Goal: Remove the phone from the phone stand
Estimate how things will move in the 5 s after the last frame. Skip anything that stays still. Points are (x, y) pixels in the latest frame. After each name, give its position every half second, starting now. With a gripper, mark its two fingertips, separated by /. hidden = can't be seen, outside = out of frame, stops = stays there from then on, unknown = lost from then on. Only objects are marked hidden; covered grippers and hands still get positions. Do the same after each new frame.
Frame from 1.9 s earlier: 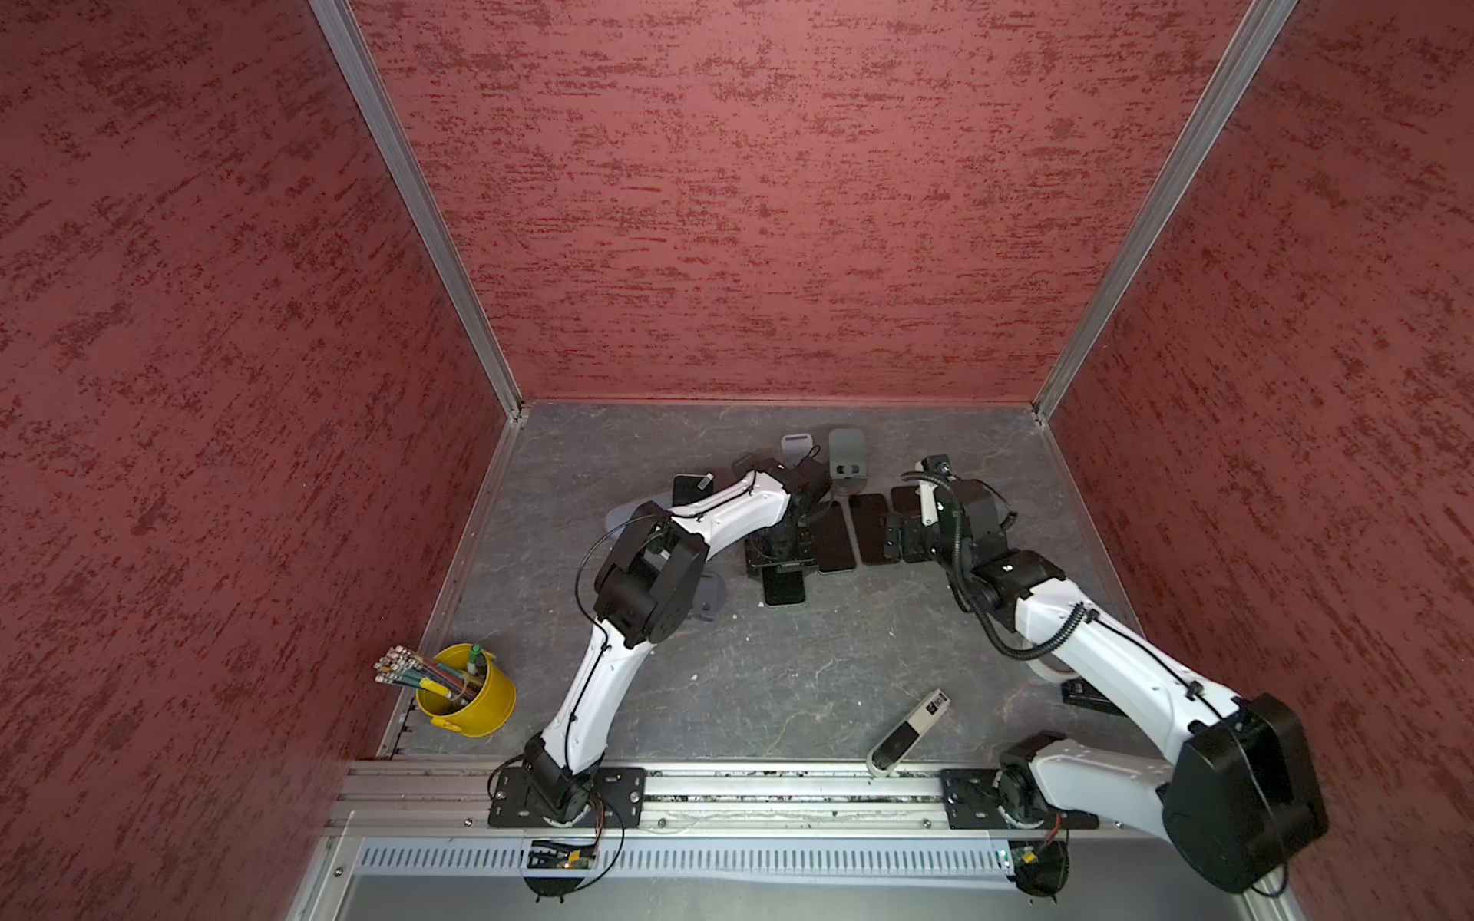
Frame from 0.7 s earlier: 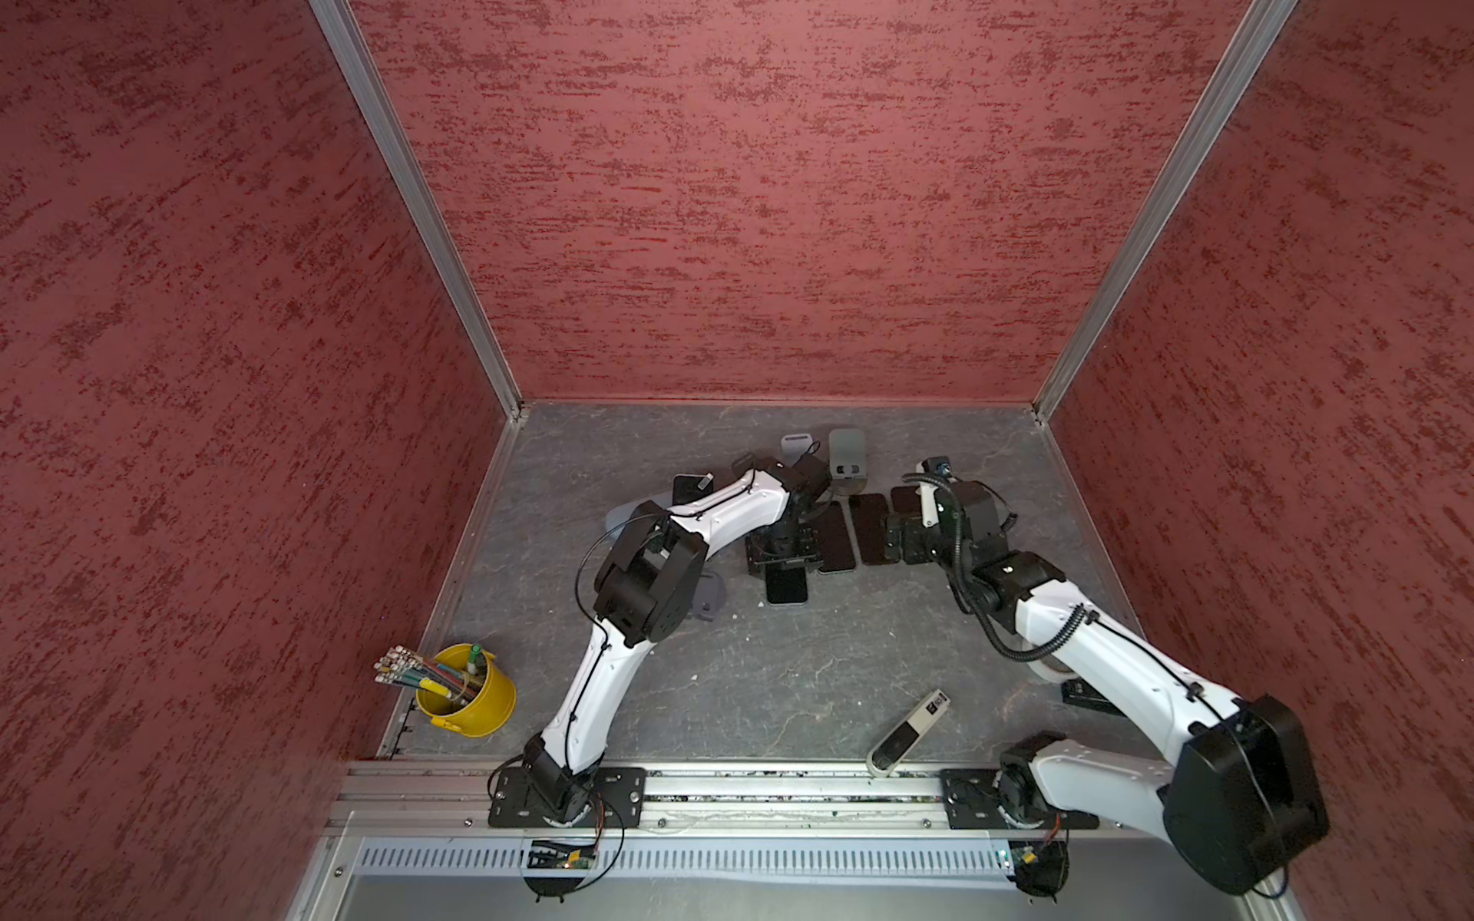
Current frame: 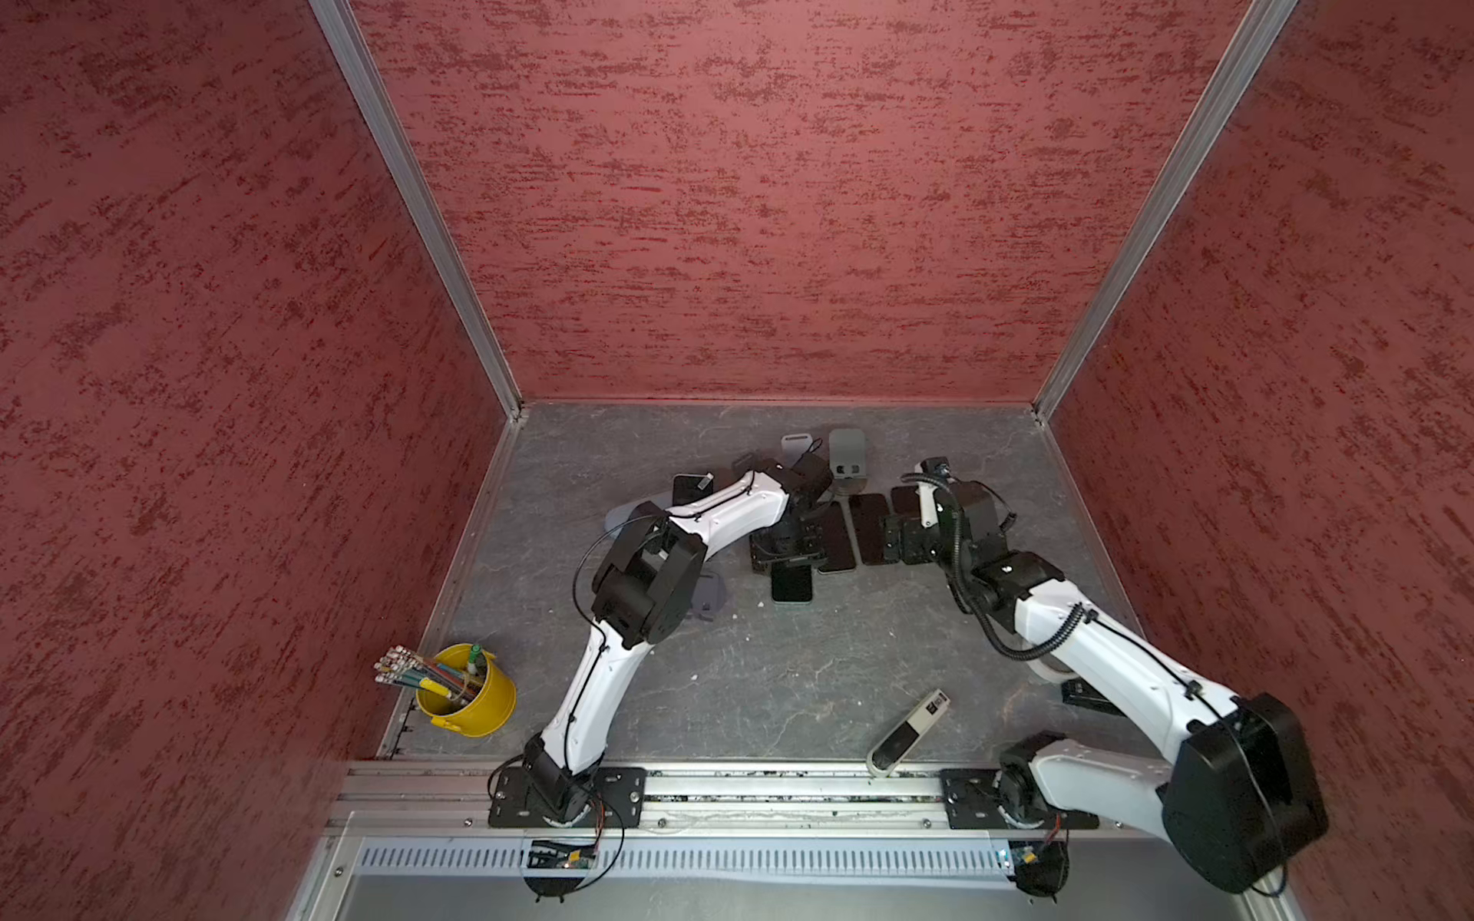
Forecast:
left gripper: (765, 566)/(818, 564) (766, 560)/(823, 559) (759, 562)/(811, 559) (731, 579)/(778, 576) (702, 596)/(748, 593) (683, 603)/(730, 602) (677, 603)/(728, 601) (671, 601)/(717, 600) (663, 598)/(704, 598) (633, 589)/(675, 589) (612, 583)/(654, 583)
right gripper: (889, 555)/(894, 518) (882, 557)/(887, 522) (871, 554)/(875, 518) (855, 543)/(861, 507) (845, 538)/(852, 501) stops

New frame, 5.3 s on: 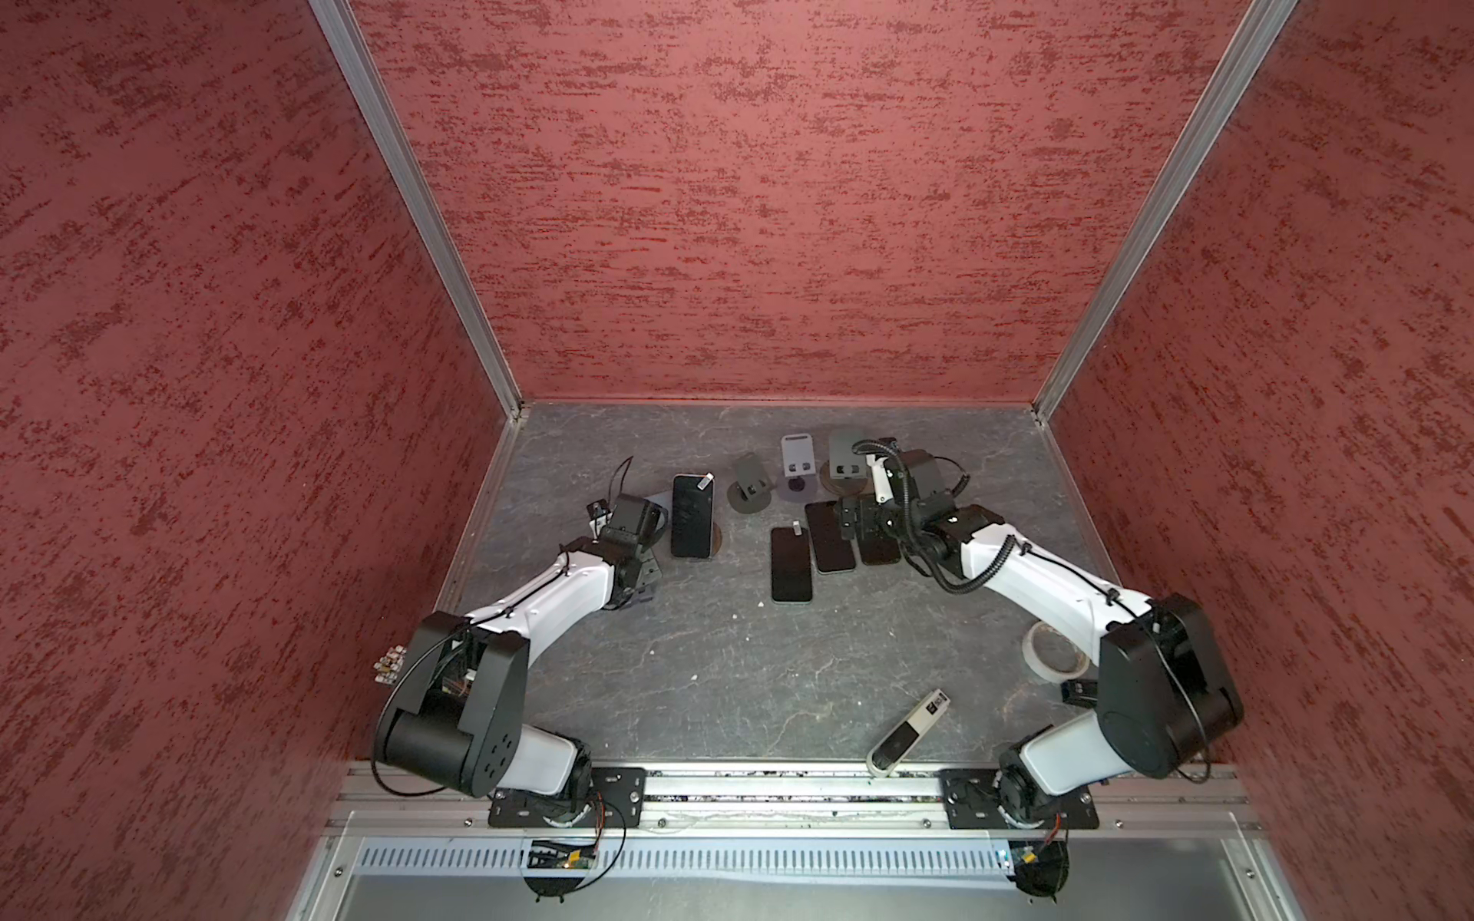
left gripper: (610, 583)/(654, 583) (610, 583)/(659, 580) (617, 564)/(666, 562) (639, 550)/(673, 570) (674, 558)/(686, 596) (679, 563)/(682, 606) (677, 567)/(672, 617) (677, 571)/(668, 625) stops
right gripper: (841, 534)/(848, 497) (841, 534)/(848, 497) (841, 536)/(848, 500) (828, 541)/(835, 505) (789, 541)/(793, 506) (750, 540)/(754, 503) (718, 538)/(723, 499) (676, 546)/(688, 508) (669, 546)/(698, 513) (666, 545)/(705, 519) (666, 541)/(709, 523)

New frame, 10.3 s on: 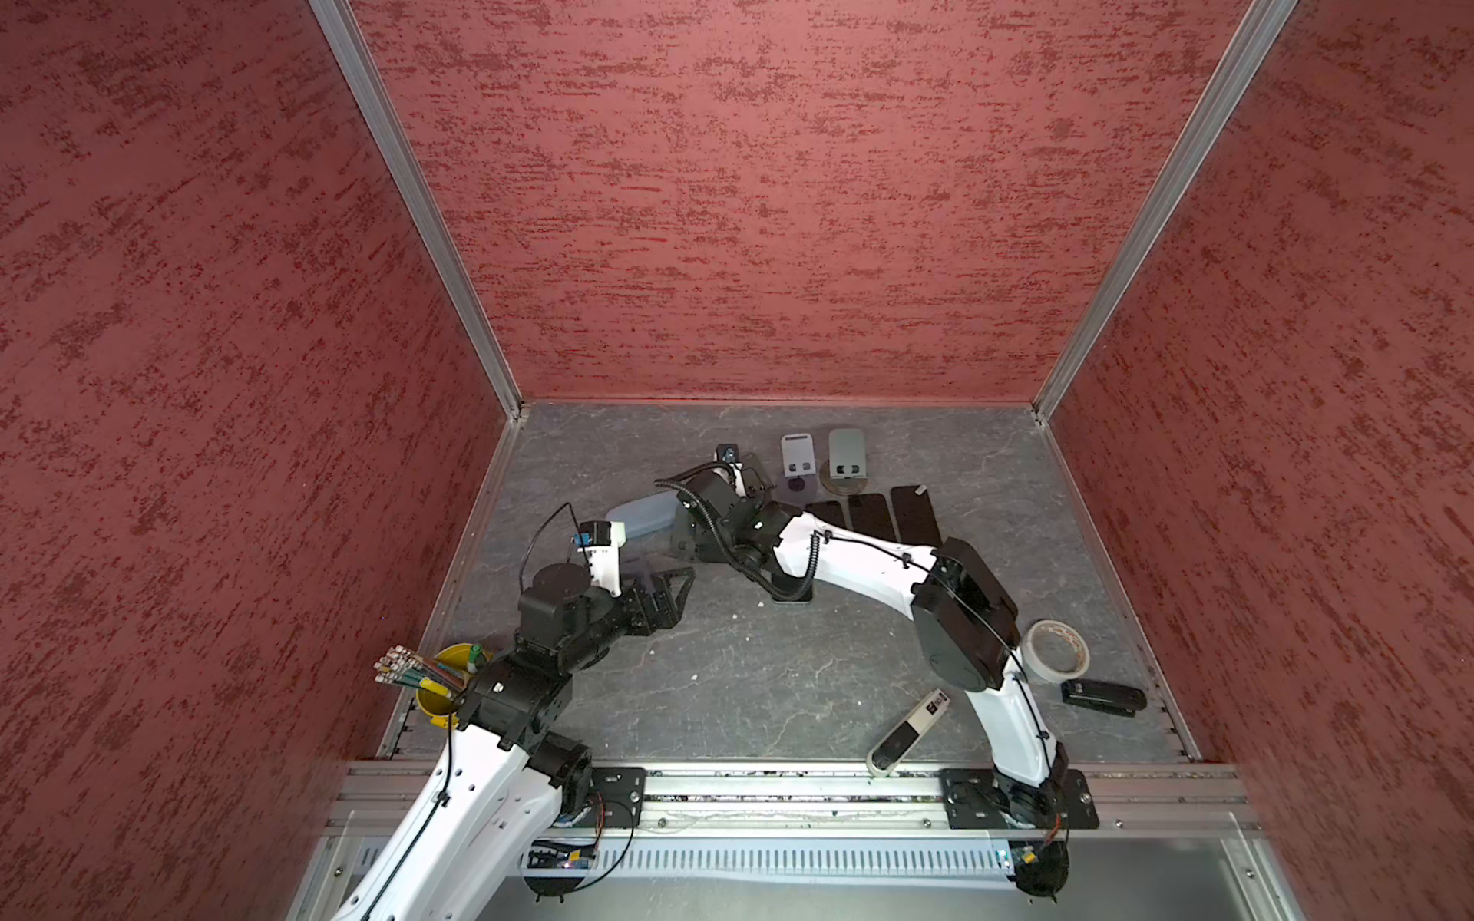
black phone with white sticker: (709, 518) (728, 521) (747, 524) (751, 534) (751, 548) (752, 559) stops
left gripper: (691, 569)/(679, 619) (707, 562)/(696, 611) (722, 556)/(713, 603) (736, 546)/(728, 592) stops
right gripper: (689, 520)/(730, 518) (707, 524)/(749, 521) (726, 527)/(768, 524) (730, 534)/(771, 532) (730, 547)/(771, 544) (730, 555)/(773, 553) stops

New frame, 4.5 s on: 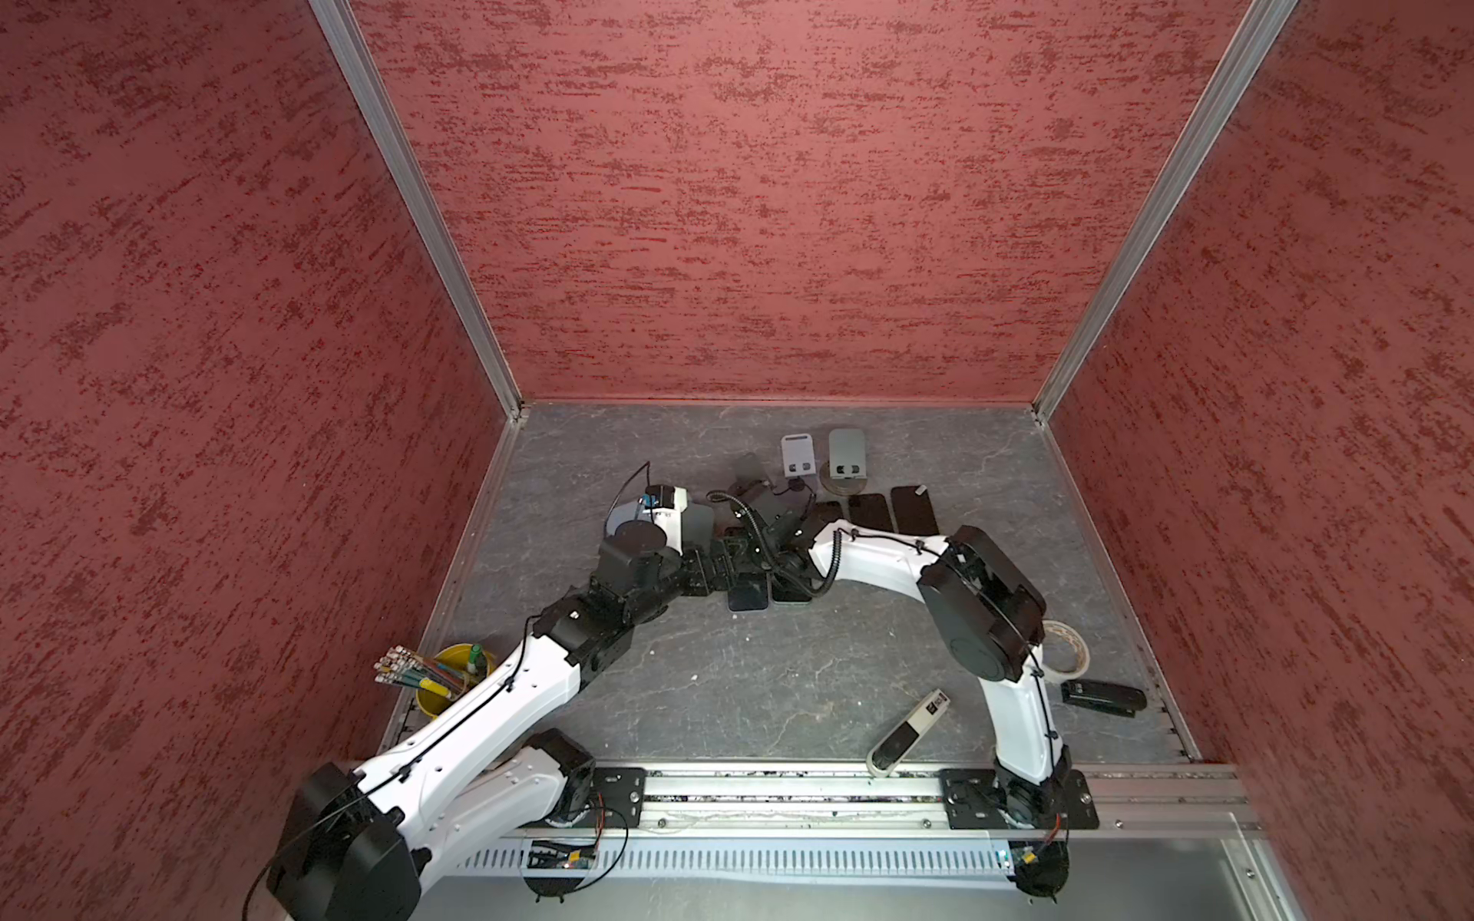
left gripper: (744, 541)/(737, 585) (742, 541)/(735, 587) (740, 543)/(733, 589) (733, 546)/(727, 592) (723, 549)/(722, 594) (716, 550)/(718, 594) (713, 550)/(716, 594) (707, 547)/(712, 593) (691, 542)/(702, 585) (643, 518)/(659, 559) (595, 520)/(613, 554)
right gripper: (728, 566)/(769, 564) (726, 565)/(769, 562) (726, 561)/(769, 560) (724, 556)/(772, 557) (723, 553)/(774, 555) (721, 553)/(777, 555) (722, 553)/(780, 555) (727, 547)/(784, 549) (755, 526)/(796, 524) (862, 507)/(871, 470) (913, 506)/(924, 472)

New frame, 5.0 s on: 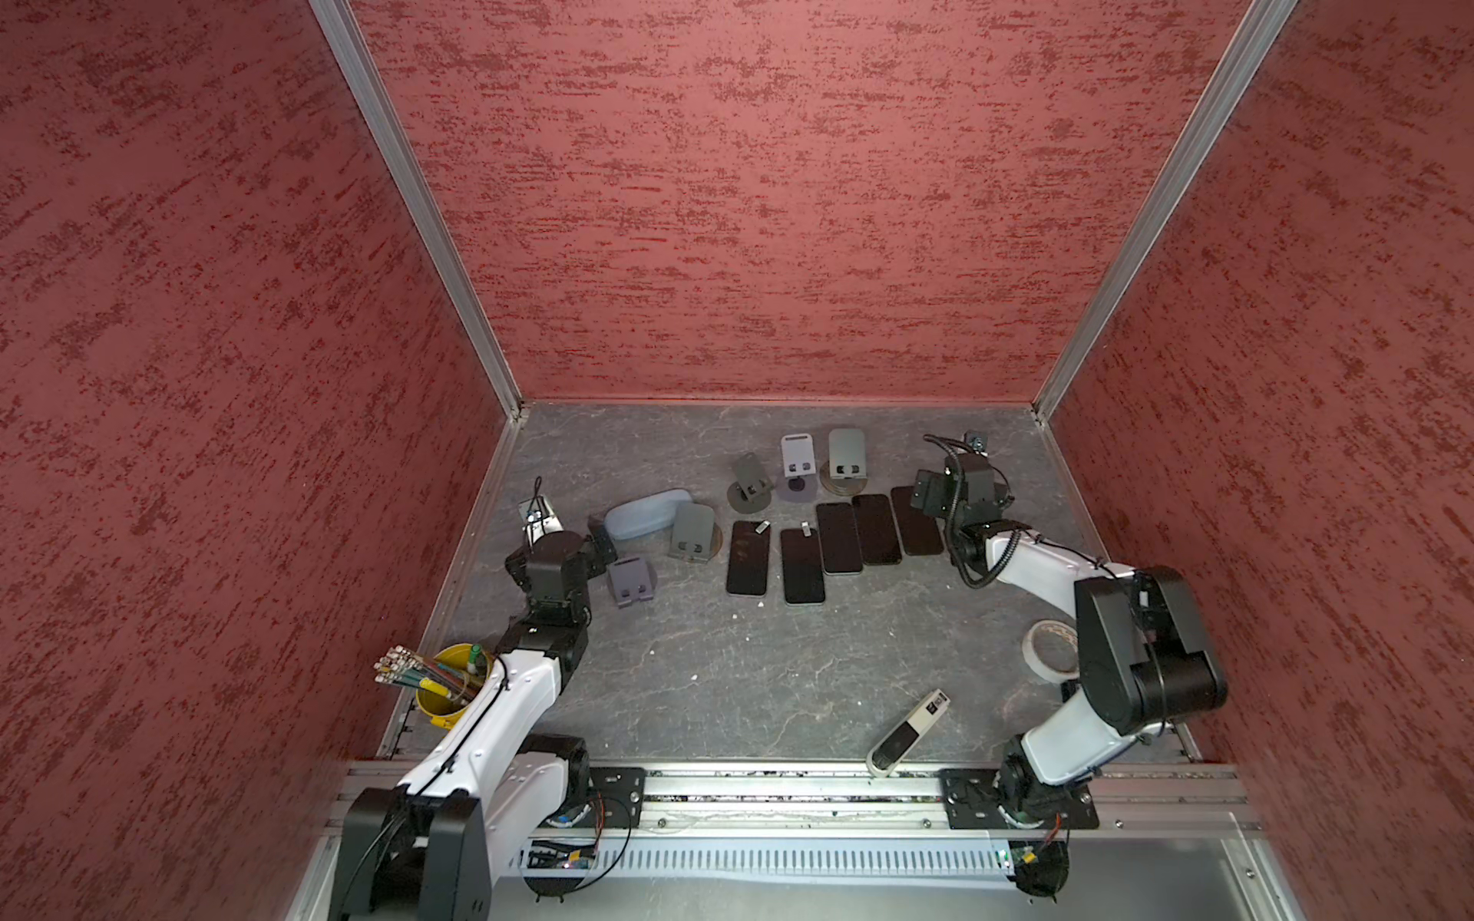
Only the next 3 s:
right gripper: (912, 507)/(924, 472) (921, 504)/(933, 470) (930, 527)/(940, 489) (940, 543)/(950, 502) (949, 553)/(960, 511) stops

